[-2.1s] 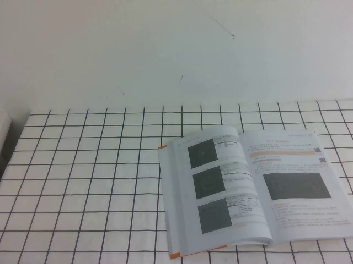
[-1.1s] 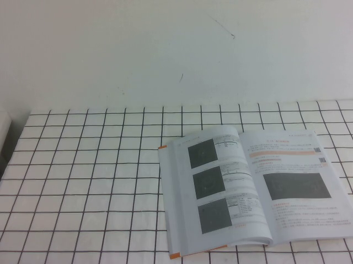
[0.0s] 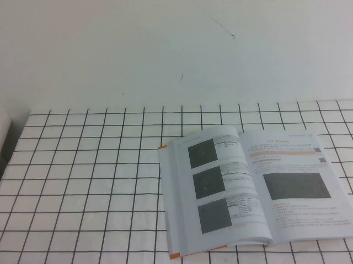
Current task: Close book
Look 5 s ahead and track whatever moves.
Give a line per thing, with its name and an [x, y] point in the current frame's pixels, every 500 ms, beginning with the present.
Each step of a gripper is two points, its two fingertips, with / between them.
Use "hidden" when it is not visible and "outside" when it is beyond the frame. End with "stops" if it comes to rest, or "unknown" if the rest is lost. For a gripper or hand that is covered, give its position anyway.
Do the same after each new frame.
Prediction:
left gripper: outside outside outside outside outside [8, 211]/[7, 207] [44, 201]/[43, 196] [104, 184]/[103, 178] [157, 173]/[156, 167] [160, 192]/[160, 188] [159, 195]/[160, 191]

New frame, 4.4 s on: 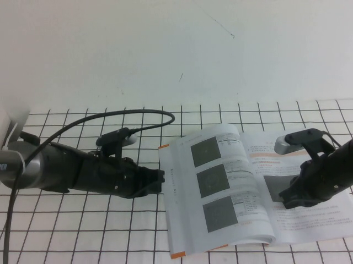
white and orange textbook: [255, 189] [255, 189] [255, 189] [256, 189] [256, 189] [258, 188] [264, 184] [271, 178] [267, 182] [262, 187] [261, 187]
left gripper: [160, 191]/[161, 187] [159, 195]/[160, 191] [158, 196]/[159, 193] [165, 193]/[167, 191] [166, 192]/[169, 190] [169, 191]/[172, 189] [192, 179]/[195, 177] [222, 161]/[225, 159] [244, 156]/[247, 155] [248, 160]/[252, 159] [200, 158]/[203, 158]
right gripper: [287, 208]/[284, 205] [287, 208]/[284, 205] [287, 208]/[284, 205] [287, 208]/[284, 205] [287, 208]/[284, 205] [287, 208]/[284, 205] [287, 208]/[284, 205] [287, 208]/[284, 205] [318, 169]/[315, 165] [331, 149]/[329, 145] [309, 182]/[307, 177]

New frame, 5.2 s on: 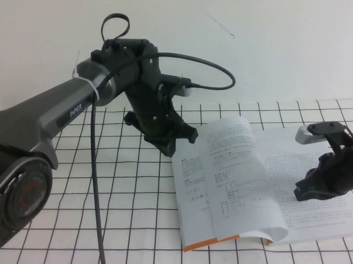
white and orange textbook: [260, 186] [261, 186] [265, 184] [284, 176] [297, 161] [296, 180] [296, 179] [296, 179] [296, 179] [295, 175] [294, 174]
left gripper: [168, 156]/[172, 156] [165, 181]/[169, 180] [176, 183]/[180, 183] [220, 172]/[224, 171] [254, 134]/[258, 133] [253, 129]/[257, 129] [248, 75]/[252, 74] [239, 70]/[243, 69] [237, 76]/[241, 75] stops
right gripper: [298, 200]/[296, 195] [298, 200]/[296, 195] [298, 200]/[296, 195] [307, 193]/[305, 188] [349, 157]/[347, 153] outside outside outside [345, 185]/[343, 178] [328, 165]/[326, 157] [310, 128]/[309, 119]

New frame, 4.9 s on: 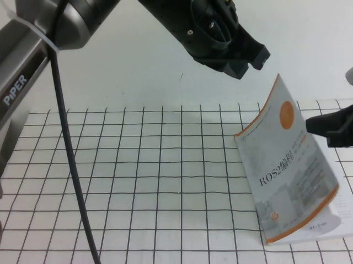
white and orange textbook: [293, 172] [295, 183] stops
left gripper: [237, 78]/[240, 78] [237, 78]/[240, 78] [226, 42]/[230, 41] [151, 150]/[151, 140] [112, 210]/[107, 200] [103, 212]/[98, 204] outside outside outside outside outside
right gripper: [308, 130]/[306, 121] [319, 121]/[318, 112] outside outside outside outside outside outside outside outside outside

